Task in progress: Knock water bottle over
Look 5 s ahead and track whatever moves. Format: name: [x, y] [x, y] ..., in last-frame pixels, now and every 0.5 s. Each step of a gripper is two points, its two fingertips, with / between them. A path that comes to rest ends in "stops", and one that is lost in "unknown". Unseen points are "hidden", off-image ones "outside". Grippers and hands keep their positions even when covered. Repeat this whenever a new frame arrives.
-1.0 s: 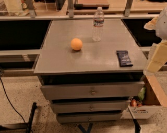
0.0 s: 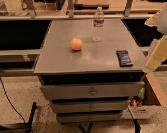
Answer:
robot gripper: [146, 71]/[145, 24] [130, 57]/[133, 20] [122, 51]/[127, 20] [118, 49]/[124, 23] [115, 46]/[124, 22] [110, 41]/[122, 19] [104, 37]/[117, 17] [97, 34]/[110, 16] [93, 33]/[104, 16] [90, 30]/[99, 18] [92, 28]/[95, 21]

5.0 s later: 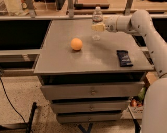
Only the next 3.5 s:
clear plastic water bottle: [97, 25] [97, 24] [100, 24] [104, 25] [107, 28] [109, 30] [111, 33] [112, 35]
robot gripper: [92, 28]/[95, 21] [92, 28]/[95, 22] [95, 29]/[98, 23] [99, 31]/[102, 24] [102, 34]/[105, 27] [106, 36]/[108, 29] [108, 39]/[110, 32] [109, 41]/[111, 34]

